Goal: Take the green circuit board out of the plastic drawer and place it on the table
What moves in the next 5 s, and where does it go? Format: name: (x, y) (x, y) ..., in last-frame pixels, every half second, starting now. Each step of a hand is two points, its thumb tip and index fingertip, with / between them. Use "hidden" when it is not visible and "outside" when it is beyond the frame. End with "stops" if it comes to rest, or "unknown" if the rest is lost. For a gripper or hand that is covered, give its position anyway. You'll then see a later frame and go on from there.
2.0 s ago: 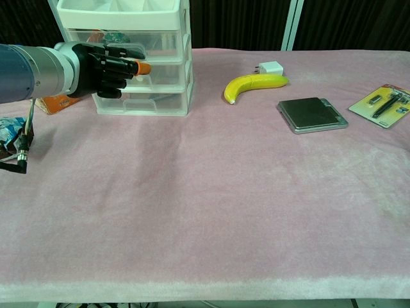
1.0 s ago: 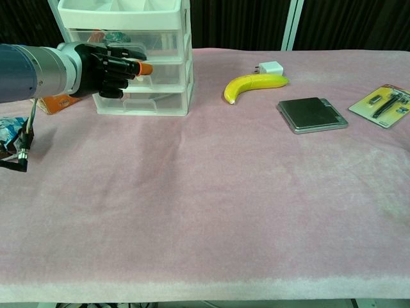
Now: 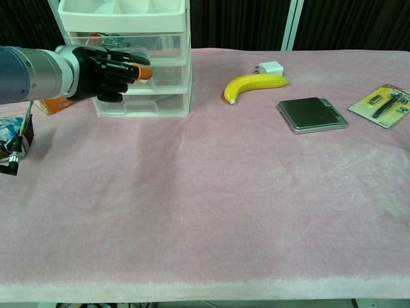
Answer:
green circuit board: (116, 42) (113, 45) (109, 47) (109, 47) (109, 47) (109, 47) (108, 54) (104, 62) (102, 68) stops
clear plastic drawer: (129, 40) (126, 42) (124, 44) (124, 44) (124, 44) (124, 44) (122, 51) (120, 60) (118, 68) stops
turquoise binder clip: (95, 49) (92, 53) (88, 55) (88, 55) (88, 55) (88, 55) (88, 62) (83, 71) (80, 80) stops
small red-orange cap: (94, 40) (91, 42) (88, 45) (88, 45) (88, 45) (88, 45) (86, 49) (81, 57) (78, 64) stops
black five-fingered robot hand: (151, 74)/(149, 63) (147, 77)/(147, 65) (129, 82)/(132, 67) (111, 96)/(119, 68) (99, 71)/(112, 30) (95, 67)/(107, 34) (102, 73)/(111, 56) (93, 79)/(105, 64) (89, 81)/(103, 66) (83, 77)/(100, 57) (77, 53)/(97, 13)

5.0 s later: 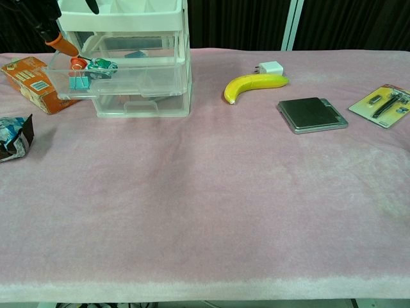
green circuit board: (102, 68) (102, 68) (102, 68) (103, 69) (104, 73) (103, 71) (103, 71) (103, 55) (95, 29) (69, 63) (56, 149)
black five-fingered robot hand: (77, 53)/(97, 13) (86, 55)/(94, 30) (94, 74)/(103, 50) (95, 80)/(103, 57) (97, 85)/(104, 64) (96, 84)/(103, 62) (96, 83)/(104, 63) (95, 68)/(104, 46) (85, 45)/(98, 18) (54, 80)/(76, 50) (39, 164)/(64, 137)

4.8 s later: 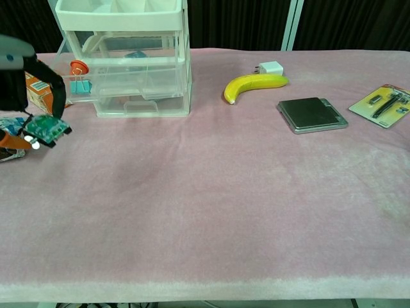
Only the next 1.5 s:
green circuit board: (47, 130) (69, 178) (69, 189) (65, 189)
black five-fingered robot hand: (29, 146)/(56, 117) (54, 193)/(76, 167) (58, 203)/(77, 175) (47, 180)/(87, 118)

